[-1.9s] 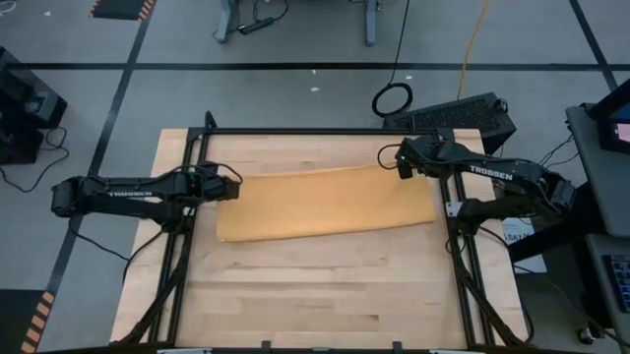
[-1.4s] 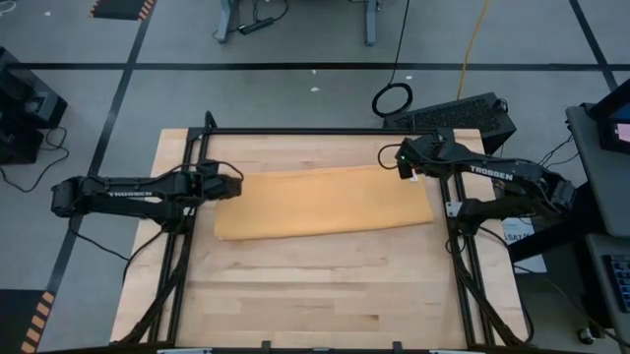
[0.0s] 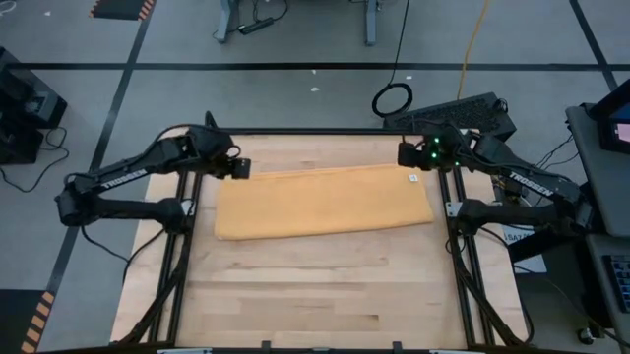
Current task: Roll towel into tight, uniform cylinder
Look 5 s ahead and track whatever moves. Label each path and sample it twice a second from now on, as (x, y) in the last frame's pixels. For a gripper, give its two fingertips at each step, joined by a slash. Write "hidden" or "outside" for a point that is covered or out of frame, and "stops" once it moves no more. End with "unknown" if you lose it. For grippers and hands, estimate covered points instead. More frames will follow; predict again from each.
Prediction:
robot's left gripper: (238, 171)/(246, 172) (249, 200)/(257, 202) (247, 212)/(255, 213) (247, 226)/(254, 226) (253, 251)/(259, 250) (265, 254)/(269, 256) (220, 253)/(223, 258) (231, 260)/(234, 264) (258, 276)/(261, 280) (264, 275)/(266, 279) (243, 274)/(239, 287)
robot's right gripper: (398, 160)/(404, 161) (395, 178)/(402, 178) (387, 188)/(394, 186) (380, 194)/(385, 190) (371, 184)/(376, 180) (370, 177)/(375, 173) (355, 182)/(360, 181) (347, 193)/(352, 192) (346, 208)/(351, 206) (346, 211)/(351, 208) (352, 219)/(357, 215)

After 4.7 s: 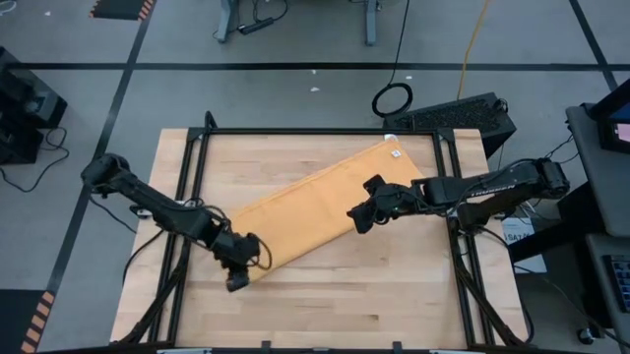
orange towel: (322, 208) (322, 208) (322, 209) (325, 211) (338, 213) (346, 214) stops
robot's left gripper: (247, 274)/(248, 279) (246, 270)/(240, 289) (243, 272)/(238, 287) (247, 281)/(246, 282) (278, 279)/(278, 279) (299, 261)/(299, 261) (299, 261)/(299, 262) (299, 261)/(299, 262) (298, 258)/(297, 264) (267, 241)/(265, 258) (242, 263)/(240, 282)
robot's right gripper: (347, 214)/(352, 211) (356, 222)/(361, 218) (357, 225)/(362, 220) (351, 224)/(356, 220) (333, 247)/(334, 240) (318, 272)/(320, 255) (297, 271)/(300, 254) (297, 263)/(298, 255) (297, 262)/(297, 259) stops

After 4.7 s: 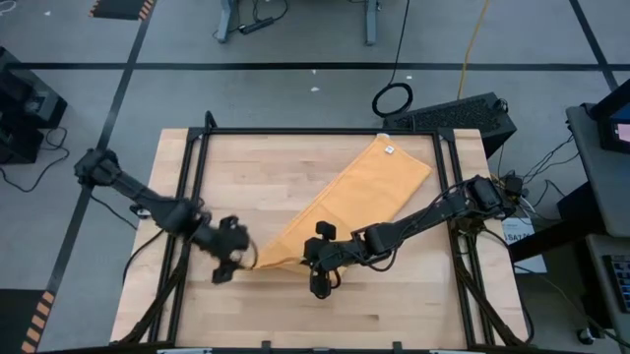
orange towel: (346, 214) (346, 214) (346, 214) (351, 207) (356, 200) (355, 183) (338, 108) (322, 157) (313, 201) (320, 226) (326, 233)
robot's left gripper: (247, 250)/(245, 268) (241, 268)/(239, 286) (249, 269)/(248, 282) (253, 271)/(253, 272) (273, 249)/(273, 250) (284, 157)/(284, 157) (279, 56)/(279, 56) (262, 119)/(262, 119) (266, 206)/(266, 206) (275, 260)/(275, 260) (287, 282)/(286, 284)
robot's right gripper: (299, 261)/(299, 261) (299, 261)/(299, 261) (299, 261)/(299, 261) (303, 261)/(303, 261) (321, 230)/(321, 230) (329, 155)/(329, 155) (363, 42)/(363, 42) (346, 86)/(346, 86) (348, 166)/(348, 166) (362, 234)/(362, 234) (371, 282)/(371, 282)

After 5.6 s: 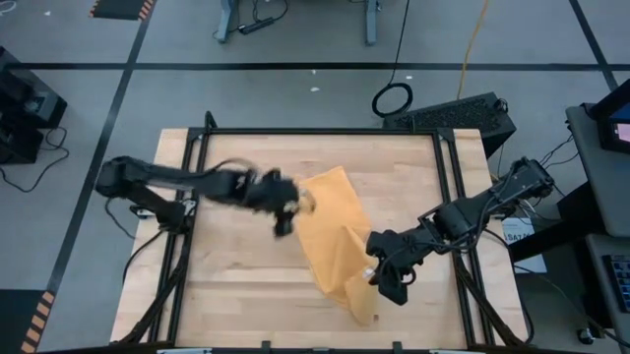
orange towel: (334, 241) (334, 240) (334, 240) (330, 223) (325, 194) (322, 168) (323, 165) (326, 174) (329, 182) (331, 188) (331, 188)
robot's left gripper: (297, 199)/(300, 211) (288, 184)/(294, 191) (289, 187)/(293, 192) (295, 177)/(295, 177) (297, 120)/(298, 120) (300, 103)/(300, 103) (297, 115)/(303, 122) (300, 173)/(304, 182) (305, 207)/(310, 217) (318, 213)/(322, 223) (332, 210)/(331, 221)
robot's right gripper: (372, 284)/(372, 284) (369, 281)/(369, 281) (370, 281)/(370, 281) (368, 277)/(368, 277) (350, 238)/(350, 238) (337, 197)/(337, 197) (338, 173)/(338, 173) (339, 186)/(339, 186) (350, 220)/(350, 220) (358, 235)/(358, 235) (357, 236)/(357, 236)

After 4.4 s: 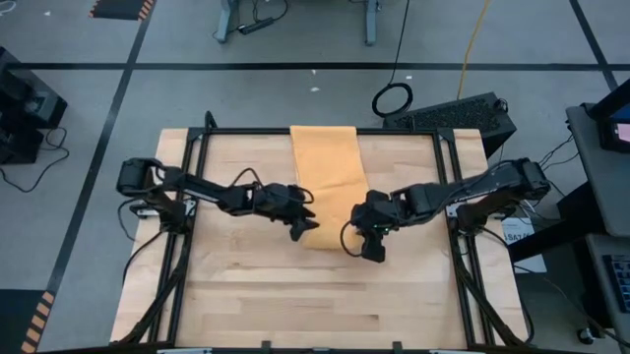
robot's left gripper: (316, 215)/(319, 225) (327, 212)/(327, 222) (336, 218)/(333, 229) (339, 219)/(336, 233) (337, 226)/(335, 232) (324, 235)/(324, 236) (319, 235)/(320, 243) (307, 213)/(309, 219) (317, 201)/(317, 206) (328, 221)/(325, 236) (334, 223)/(331, 237)
robot's right gripper: (358, 233)/(358, 233) (357, 236)/(357, 236) (357, 236)/(357, 236) (356, 236)/(356, 236) (355, 236)/(355, 236) (358, 252)/(358, 252) (361, 263)/(361, 263) (367, 267)/(367, 267) (352, 266)/(352, 266) stops

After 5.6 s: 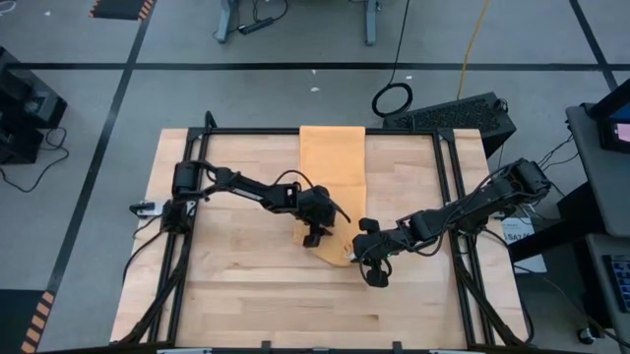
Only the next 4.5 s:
orange towel: (331, 194) (331, 194) (333, 194) (333, 194) (332, 194) (330, 194) (328, 198) (325, 203) (328, 206) (329, 206)
robot's left gripper: (333, 226)/(331, 235) (333, 216)/(329, 228) (330, 224)/(326, 234) (332, 227)/(331, 230) (330, 226)/(328, 231) (321, 241)/(321, 241) (299, 259)/(299, 260) (290, 273)/(290, 276) (287, 265)/(288, 281) (293, 281)/(290, 296)

